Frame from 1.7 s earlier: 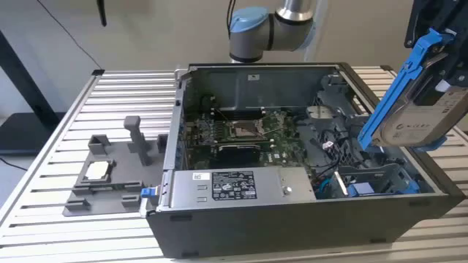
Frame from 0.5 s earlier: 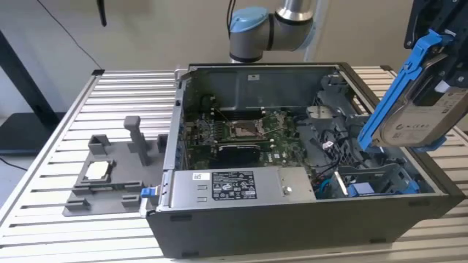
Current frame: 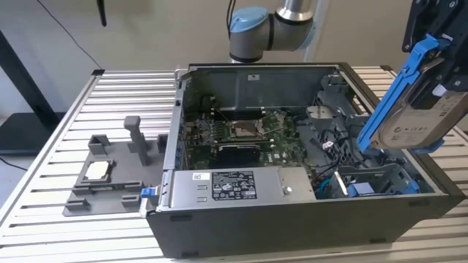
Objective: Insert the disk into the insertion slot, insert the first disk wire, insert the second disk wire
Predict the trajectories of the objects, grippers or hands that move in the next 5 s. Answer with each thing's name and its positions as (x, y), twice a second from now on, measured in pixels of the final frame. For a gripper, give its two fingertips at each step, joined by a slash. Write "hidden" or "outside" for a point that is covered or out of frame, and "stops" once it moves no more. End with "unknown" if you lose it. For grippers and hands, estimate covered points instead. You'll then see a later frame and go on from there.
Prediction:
hard disk in blue caddy: (431, 101) (430, 103) (429, 104) (428, 105) (427, 106) (427, 107) (424, 111) (421, 115) (419, 118) (417, 121) (415, 125)
gripper: (408, 95)/(420, 106) (407, 97)/(418, 108) (406, 98)/(418, 109) (405, 99)/(417, 110) (405, 99)/(417, 110) (405, 100)/(416, 111) (402, 103)/(414, 115) (400, 107)/(411, 119) (398, 110)/(409, 122) (396, 113)/(407, 125) (395, 115)/(405, 127)

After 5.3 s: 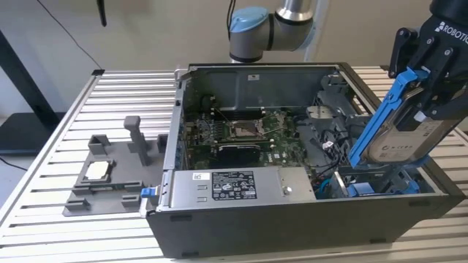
hard disk in blue caddy: (415, 125) (414, 126) (412, 128) (411, 129) (411, 129) (410, 130) (408, 133) (406, 136) (405, 138) (404, 140) (402, 142)
gripper: (394, 116)/(404, 128) (393, 117)/(403, 129) (392, 119)/(402, 131) (391, 120)/(401, 132) (391, 120)/(401, 132) (391, 121)/(401, 133) (390, 123)/(399, 135) (387, 127)/(397, 139) (385, 130)/(394, 142) stops

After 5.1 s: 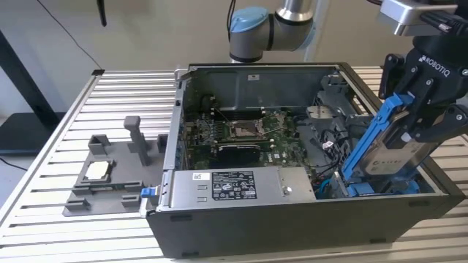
hard disk in blue caddy: (402, 142) (402, 143) (402, 144) (401, 145) (400, 144) (399, 144) (398, 144) (396, 144) (395, 147) (393, 150) (390, 154)
gripper: (384, 133)/(393, 145) (384, 134)/(393, 146) (384, 135)/(393, 147) (383, 135)/(392, 147) (383, 136)/(392, 148) (382, 135)/(391, 146) (380, 133)/(389, 144) (378, 134)/(387, 145) (376, 137)/(385, 148) (374, 141)/(382, 152) (371, 144)/(379, 156)

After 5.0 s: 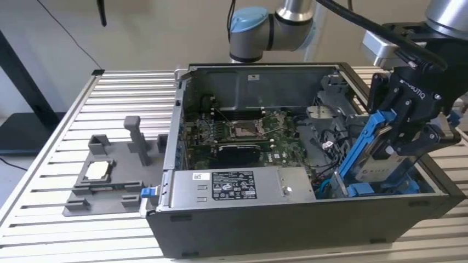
hard disk in blue caddy: (390, 154) (390, 155) (389, 156) (369, 184) (358, 199) stops
gripper: (371, 144)/(379, 156) (371, 146)/(378, 157) (371, 146)/(378, 157) (369, 142)/(380, 159) (369, 138)/(382, 157) (371, 135)/(383, 154) (373, 132)/(385, 151) (376, 130)/(387, 149) (379, 129)/(391, 147) (384, 126)/(396, 145) (387, 125)/(399, 143)

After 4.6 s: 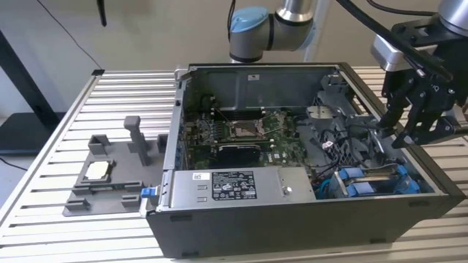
gripper: (385, 126)/(397, 144) (387, 125)/(399, 143) (385, 124)/(398, 143) (385, 124)/(399, 142) (383, 123)/(397, 140) (382, 122)/(396, 139) (384, 126)/(393, 136) (384, 127)/(392, 136) (386, 128)/(390, 134) (383, 130)/(387, 135) (379, 132)/(383, 136)

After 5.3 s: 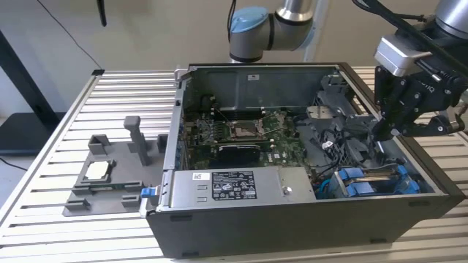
gripper: (379, 133)/(383, 137) (381, 135)/(385, 139) (381, 137)/(385, 141) (381, 137)/(385, 142) (381, 137)/(385, 142) (382, 138)/(385, 143) (381, 141)/(385, 145) (380, 143)/(383, 148) (381, 144)/(384, 149) stops

